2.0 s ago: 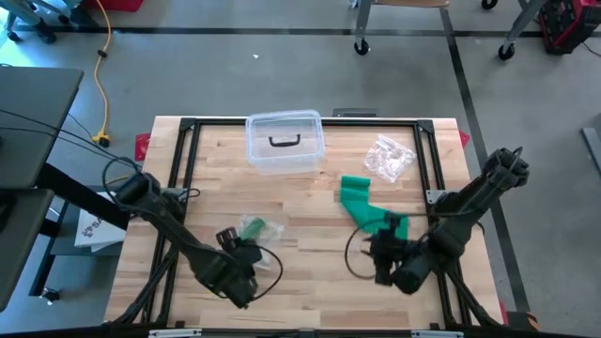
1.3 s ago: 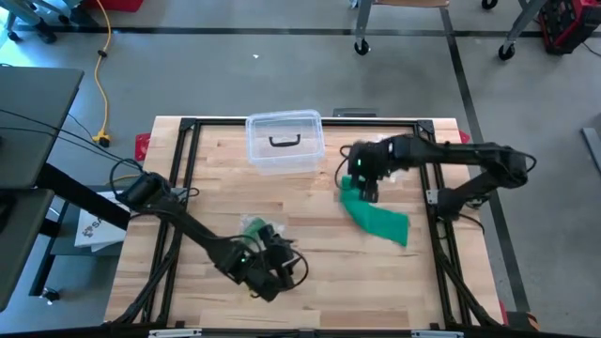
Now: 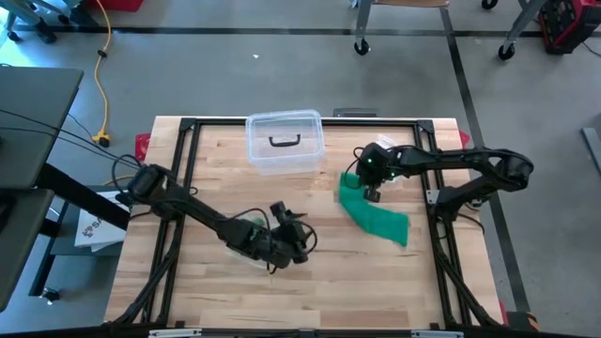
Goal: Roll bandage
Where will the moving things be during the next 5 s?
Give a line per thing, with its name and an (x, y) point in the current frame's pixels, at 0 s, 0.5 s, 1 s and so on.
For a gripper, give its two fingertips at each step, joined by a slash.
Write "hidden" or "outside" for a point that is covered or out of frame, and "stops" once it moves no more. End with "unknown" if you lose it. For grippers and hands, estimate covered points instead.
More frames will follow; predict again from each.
green bandage: (371, 211) (357, 211) (343, 211) (335, 210) (334, 210) (333, 210) (329, 208) (321, 204) (313, 201) (309, 237) (308, 236)
robot's left gripper: (307, 213)/(314, 228) (303, 203)/(311, 217) (314, 193)/(320, 208) (317, 193)/(323, 209) (304, 206)/(311, 223) (312, 201)/(316, 213) (315, 196)/(319, 207) (316, 199)/(317, 200) (303, 200)/(303, 200) (289, 244)/(288, 245) (293, 236)/(293, 237)
robot's right gripper: (362, 181)/(362, 180) (355, 178)/(355, 177) (345, 193)/(345, 192) (339, 195)/(339, 194) (340, 195)/(340, 194) (339, 195)/(339, 194) (337, 195)/(337, 194) (334, 200)/(334, 197) (356, 223)/(356, 207) (347, 241)/(345, 227) (337, 255)/(333, 242)

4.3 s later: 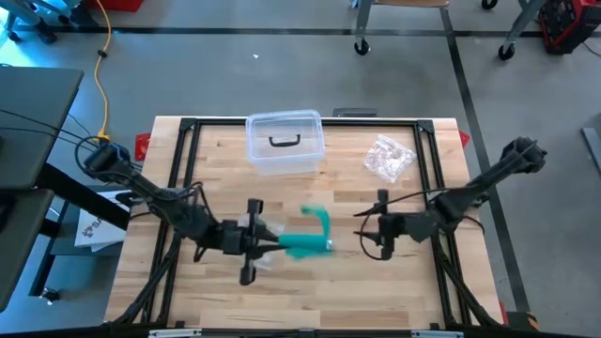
green bandage: (309, 238) (308, 236) (309, 238) (312, 238) (312, 225) (303, 215) (299, 221) (298, 208) (297, 197) stops
robot's left gripper: (292, 243)/(292, 243) (291, 239)/(291, 240) (293, 235)/(293, 236) (293, 225)/(293, 226) (292, 219)/(292, 219) (287, 214)/(287, 215) (279, 216)/(279, 217) (279, 204)/(279, 205) (280, 201)/(280, 202) (278, 203)/(278, 204) (274, 190)/(275, 191)
robot's right gripper: (353, 231)/(353, 216) (342, 254)/(338, 240) (334, 245)/(331, 233) (329, 254)/(323, 242) (324, 244)/(319, 234) (308, 215)/(308, 214) (310, 209)/(310, 209) (311, 234)/(310, 220) (312, 206)/(316, 194) (314, 185)/(315, 184) (337, 221)/(339, 212)

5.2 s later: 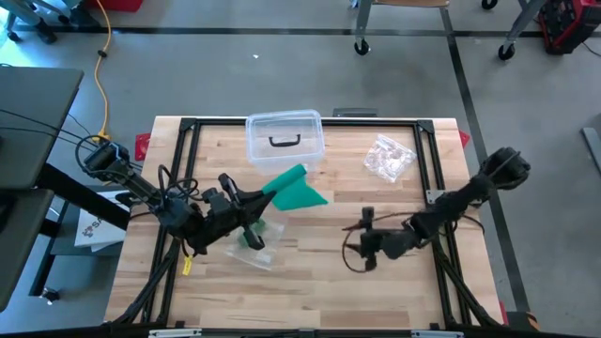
green bandage: (293, 190) (297, 194) (298, 194) (295, 200) (294, 206) (296, 210) (296, 208) (296, 198) (300, 210) (313, 218) (322, 228)
robot's left gripper: (275, 190)/(275, 190) (276, 191)/(276, 191) (277, 193)/(277, 194) (278, 196)/(278, 196) (276, 203)/(276, 204) (276, 203)/(276, 204) (275, 206)/(276, 207) (264, 218)/(264, 219) (261, 205)/(262, 206) (273, 203)/(273, 203) (285, 186)/(285, 186)
robot's right gripper: (342, 242)/(341, 229) (321, 229)/(323, 214) (317, 209)/(322, 196) (297, 216)/(299, 202) (305, 221)/(305, 207) (300, 228)/(295, 214) (297, 223)/(296, 222) (325, 173)/(325, 173) (351, 192)/(351, 192) (355, 212)/(355, 212) (342, 275)/(342, 275)

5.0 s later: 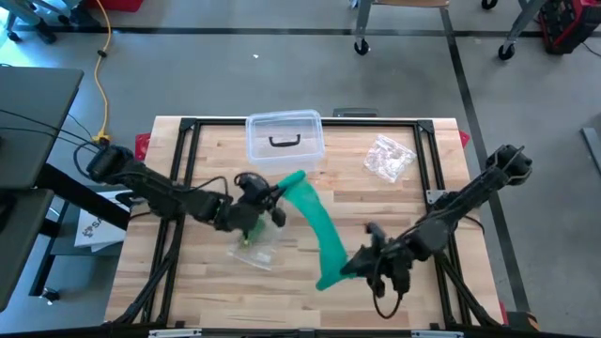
green bandage: (322, 228) (318, 207) (310, 195) (301, 195) (301, 194) (298, 191) (303, 210) (305, 222) (298, 205) stops
robot's left gripper: (285, 186)/(285, 186) (294, 154)/(295, 154) (284, 149)/(284, 150) (298, 190)/(298, 190) (293, 182)/(293, 183) (284, 165)/(284, 165) (295, 203)/(295, 203) (295, 220)/(295, 220) (287, 198)/(287, 199) (288, 200)/(288, 201) (284, 194)/(284, 194)
robot's right gripper: (342, 275)/(342, 275) (336, 271)/(332, 265) (346, 263)/(344, 259) (345, 274)/(341, 253) (310, 224)/(310, 223) (312, 257)/(312, 257) (335, 257)/(335, 257) (325, 247)/(326, 240) (311, 239)/(312, 234) (306, 229)/(308, 224) (309, 239)/(309, 238)

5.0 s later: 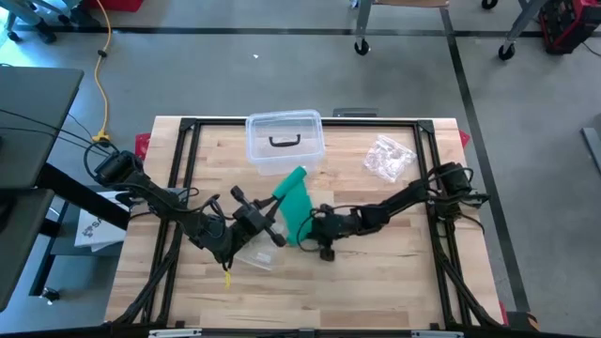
green bandage: (296, 205) (318, 231) (329, 246) (331, 250) (332, 255) (335, 262) (329, 255) (323, 250) (311, 235) (302, 222) (326, 237)
robot's left gripper: (284, 194)/(284, 194) (285, 192)/(285, 193) (305, 217)/(305, 217) (305, 217)/(305, 217) (304, 216)/(304, 216) (291, 209)/(291, 209) (286, 210)/(286, 210) (279, 199)/(279, 199) (280, 211)/(280, 211) (296, 224)/(296, 224) (325, 241)/(325, 242)
robot's right gripper: (309, 239)/(309, 238) (354, 282)/(354, 282) (368, 295)/(368, 295) (369, 317)/(364, 309) (354, 302)/(353, 302) (376, 328)/(376, 328) (367, 313)/(367, 313) (367, 316)/(367, 316) (370, 319)/(370, 319) (349, 300)/(349, 300) (356, 293)/(355, 290)

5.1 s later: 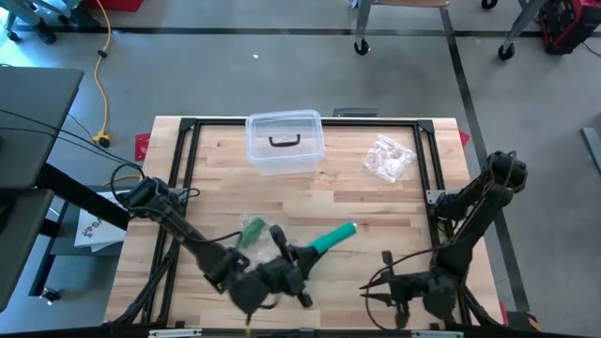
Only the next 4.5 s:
green bandage: (332, 240) (325, 247) (321, 236) (320, 237) (320, 238) (321, 247) (327, 254) (322, 254) (319, 254) (307, 242)
robot's left gripper: (326, 247)/(326, 248) (319, 251)/(319, 251) (313, 239)/(313, 239) (312, 241)/(312, 242) (312, 242)/(312, 242) (309, 225)/(309, 226) (302, 217)/(303, 217) (294, 223)/(295, 223) (278, 212)/(278, 212) (277, 213)/(278, 213)
robot's right gripper: (360, 294)/(359, 290) (343, 281)/(342, 270) (334, 256)/(333, 247) (325, 246)/(325, 241) (329, 251)/(329, 251) (352, 280)/(352, 280) (362, 288)/(362, 288) (362, 289)/(362, 289) (365, 302)/(365, 302) (377, 309)/(374, 303)

